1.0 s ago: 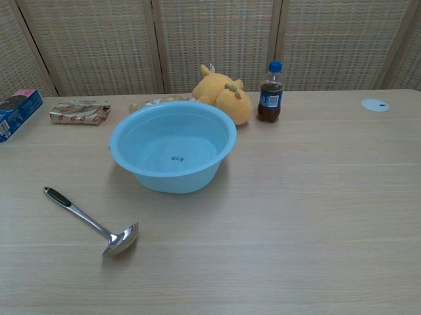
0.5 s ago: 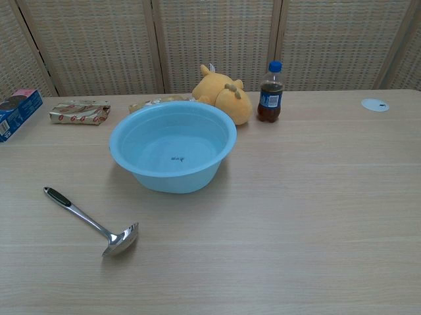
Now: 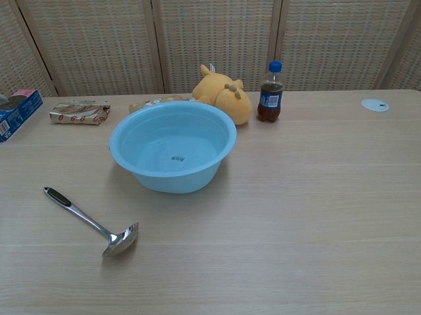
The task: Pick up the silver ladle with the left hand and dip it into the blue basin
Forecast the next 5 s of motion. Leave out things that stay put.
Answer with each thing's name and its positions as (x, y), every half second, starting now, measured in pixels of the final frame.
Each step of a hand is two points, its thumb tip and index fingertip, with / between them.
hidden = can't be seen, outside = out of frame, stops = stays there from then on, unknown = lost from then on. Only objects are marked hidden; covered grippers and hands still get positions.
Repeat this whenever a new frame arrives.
silver ladle with black handle: (97, 226) (97, 226) (97, 226) (97, 226) (97, 226) (97, 226) (97, 226) (97, 227) (102, 225) (110, 214) (120, 175)
left robot hand: (0, 144)/(8, 101) (15, 174)/(66, 130) (51, 186)/(73, 169) (57, 191)/(71, 184) (57, 197)/(71, 190) (58, 201)/(71, 195) (59, 202)/(71, 196) (61, 203)/(70, 197) (62, 195)/(70, 188) (63, 172)/(72, 166) (66, 127)/(76, 121)

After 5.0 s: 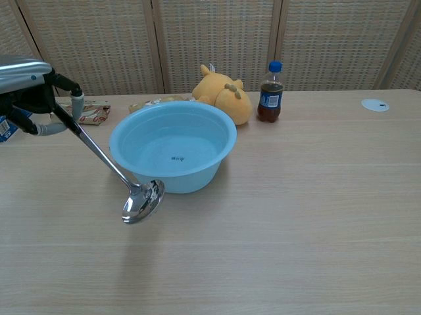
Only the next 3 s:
silver ladle with black handle: (120, 175) (146, 117) (147, 123) (161, 136) (166, 140) (170, 136) (171, 122)
left robot hand: (66, 127)/(76, 121) (94, 73)/(101, 70) (106, 81)/(112, 75) (126, 93)/(134, 89) (134, 96)/(141, 93) (138, 93)/(145, 89) (135, 76)/(141, 72)

